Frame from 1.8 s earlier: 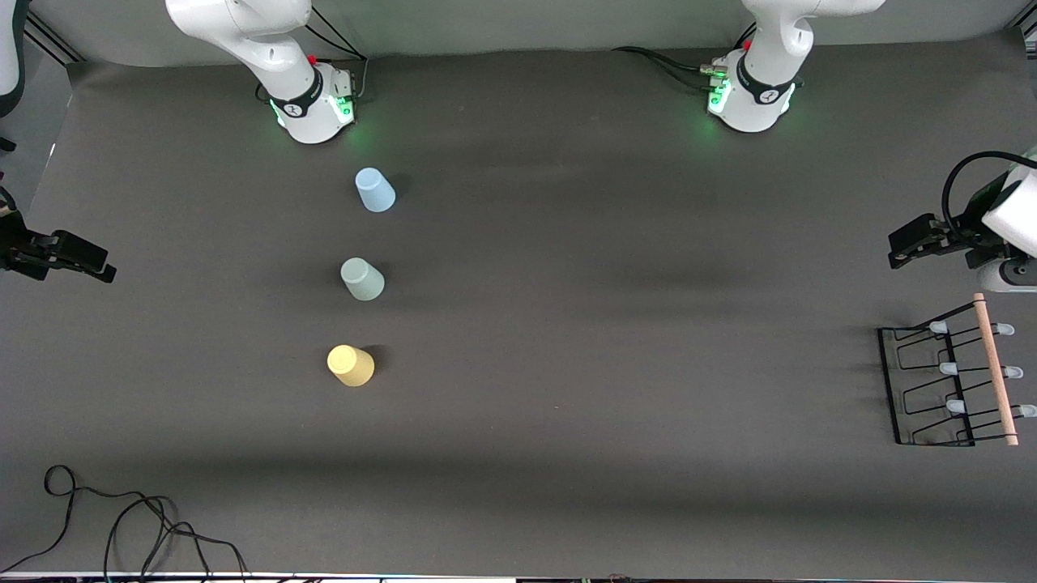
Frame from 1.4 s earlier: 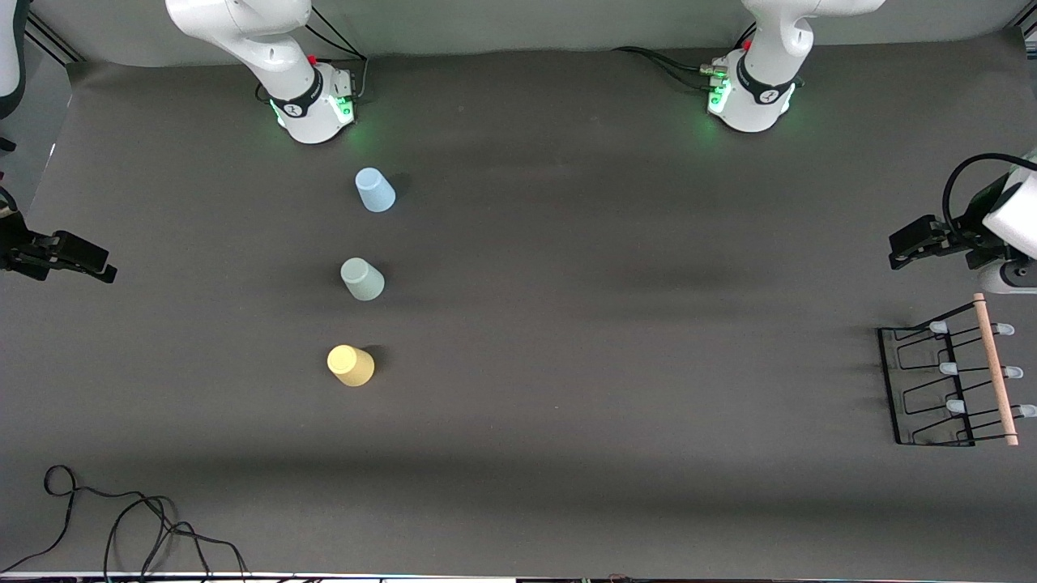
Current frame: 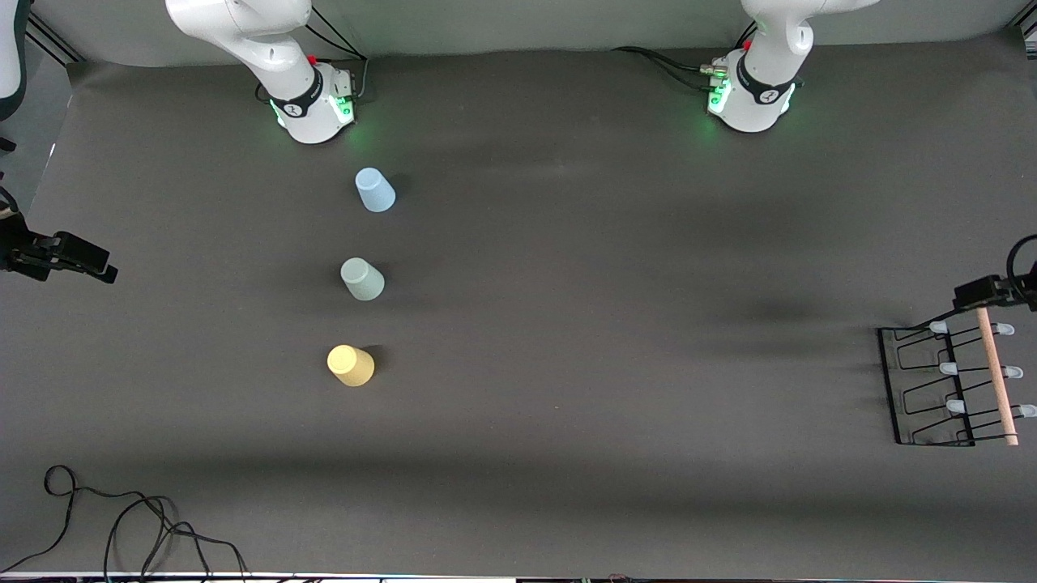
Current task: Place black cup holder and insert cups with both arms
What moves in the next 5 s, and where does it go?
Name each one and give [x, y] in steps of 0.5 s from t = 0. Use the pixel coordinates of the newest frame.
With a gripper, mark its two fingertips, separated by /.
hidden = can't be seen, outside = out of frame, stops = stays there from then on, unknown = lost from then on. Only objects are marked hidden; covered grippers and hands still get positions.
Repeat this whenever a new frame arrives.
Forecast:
black wire cup holder with wooden handle: [953, 379] [953, 379] [953, 379] [953, 379] [949, 382] [903, 373] [831, 360] [727, 341] [627, 324] [556, 309] [548, 307]
robot's left gripper: [960, 307]/[1030, 304] [970, 338]/[1033, 336] [974, 356]/[1026, 357] [972, 359]/[1006, 361] [981, 361]/[991, 362] [947, 362]/[957, 363] [873, 343]/[883, 345] [747, 330]/[757, 331] [626, 300]/[635, 300] [544, 280]/[553, 280] [542, 283]/[550, 283]

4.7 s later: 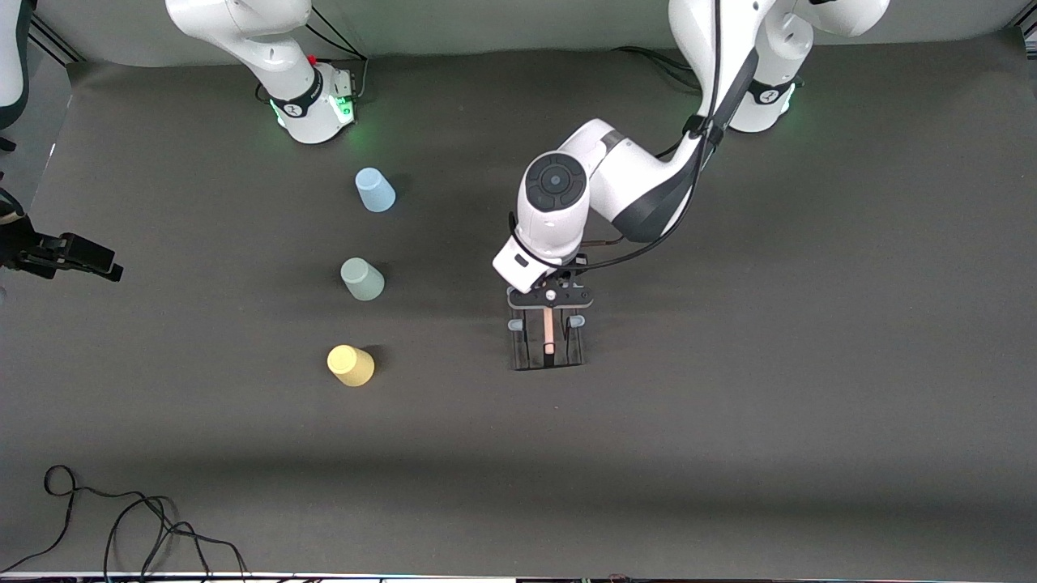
robot's left gripper: [541, 281]/[549, 281] [541, 283]/[550, 283] [531, 281]/[539, 281] [523, 285]/[552, 283] [573, 293]/[627, 288] [766, 319]/[827, 312] [878, 290]/[941, 285] [924, 272]/[990, 267] [925, 239]/[995, 236] [913, 238]/[984, 237] [910, 238]/[979, 237]
robot's right gripper: [57, 272]/[117, 275] [57, 272]/[117, 275] [57, 272]/[117, 275] [57, 272]/[117, 275] [61, 272]/[121, 275] [101, 290]/[160, 290] [184, 324]/[238, 329] [255, 357]/[302, 365] [286, 365]/[329, 374] [318, 367]/[357, 378] [324, 359]/[362, 369]

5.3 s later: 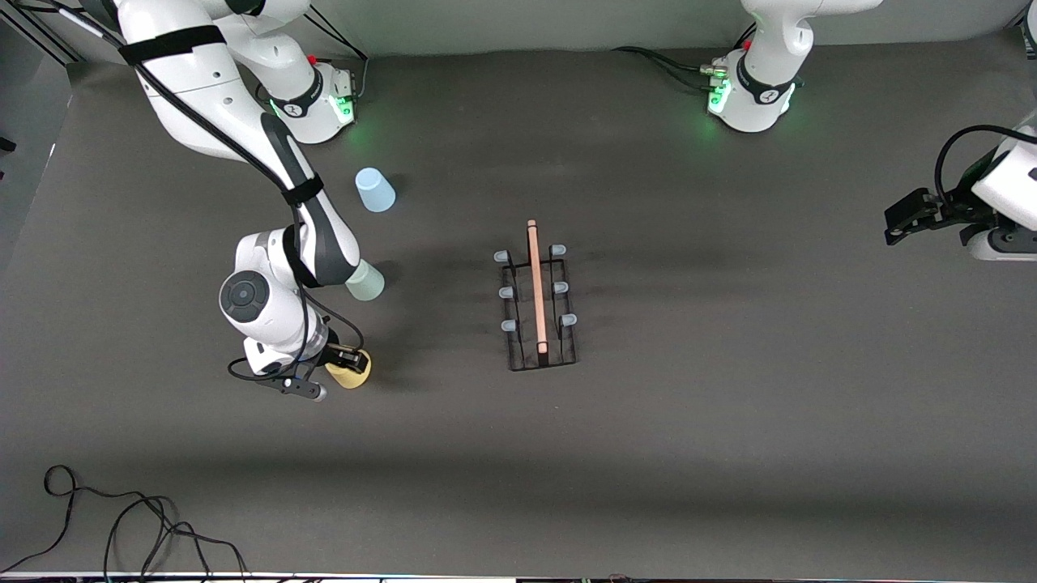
yellow cup: [347, 366] [346, 369] [422, 346] [482, 332] [498, 335] [497, 338] [506, 336] stops
robot's right gripper: [329, 362]/[357, 369] [325, 363]/[353, 375] [407, 337]/[435, 353] [463, 321]/[491, 339] [482, 324]/[510, 342] [482, 328]/[509, 345] [475, 329]/[513, 353] [384, 329]/[430, 351] [277, 319]/[328, 332] [302, 301]/[347, 310] [330, 283]/[372, 289]

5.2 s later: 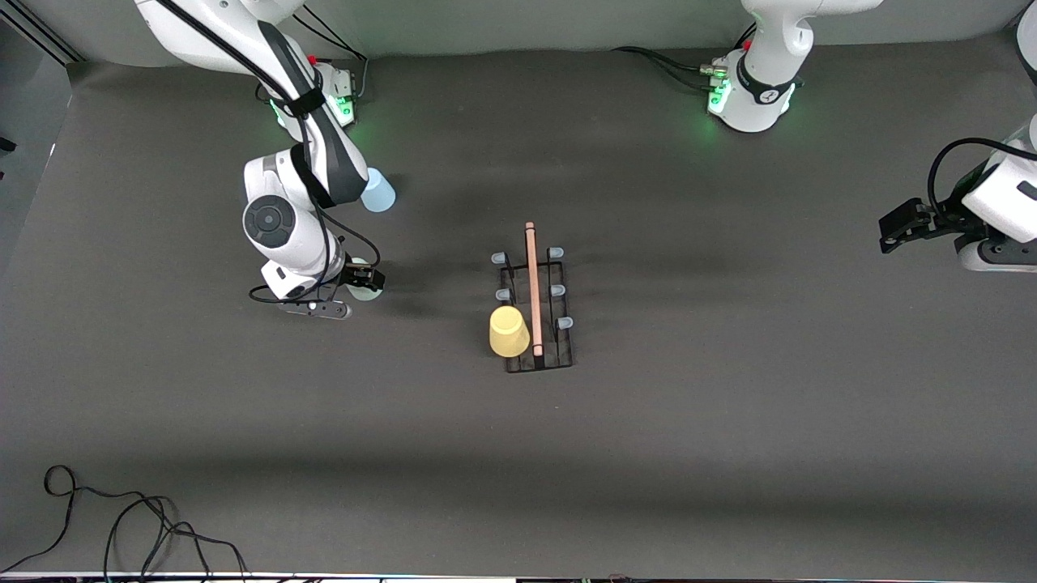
pale green cup: [361, 279] [361, 279] [361, 279] [363, 278] [365, 277] [365, 278] [365, 279] [363, 283] [385, 269] [440, 253] [473, 257]
robot's right gripper: [331, 281]/[373, 287] [333, 283]/[374, 289] [334, 281]/[373, 287] [342, 282]/[365, 285] [351, 281]/[368, 284] [337, 278]/[378, 283] [336, 267]/[376, 272] [344, 272]/[372, 276] [366, 255]/[396, 261] [427, 227]/[458, 238] [461, 242]/[491, 254]

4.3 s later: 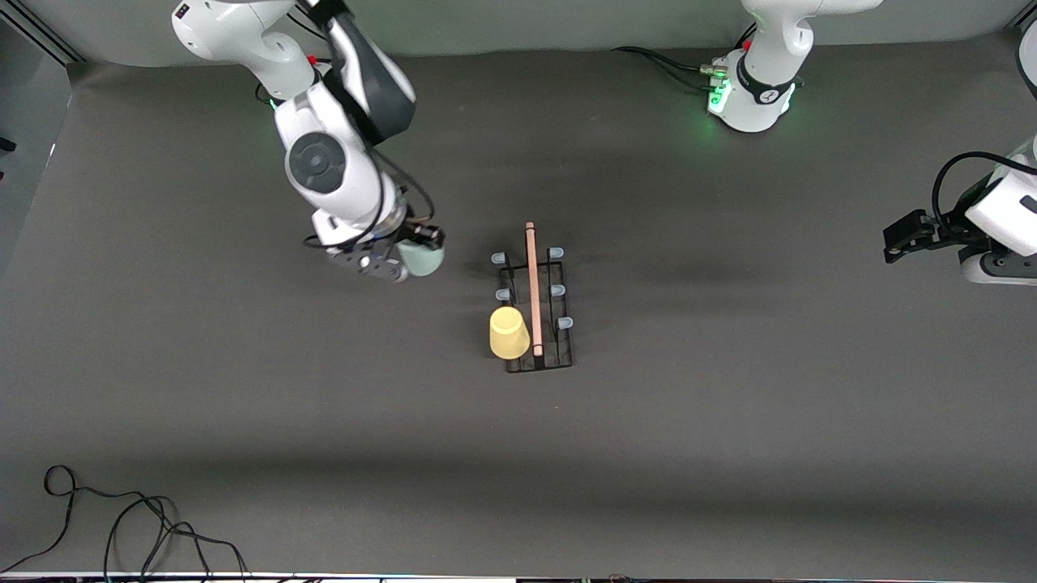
pale green cup: [420, 253] [462, 253] [483, 263] [497, 268] stops
robot's right gripper: [402, 236]/[433, 245] [446, 232]/[476, 244] [475, 247]/[505, 259] [472, 249]/[509, 264] [467, 252]/[510, 270] [347, 265]/[398, 281] [157, 263]/[214, 274] [100, 260]/[159, 270] [105, 259]/[162, 270] [104, 259]/[161, 266] [106, 252]/[166, 256]

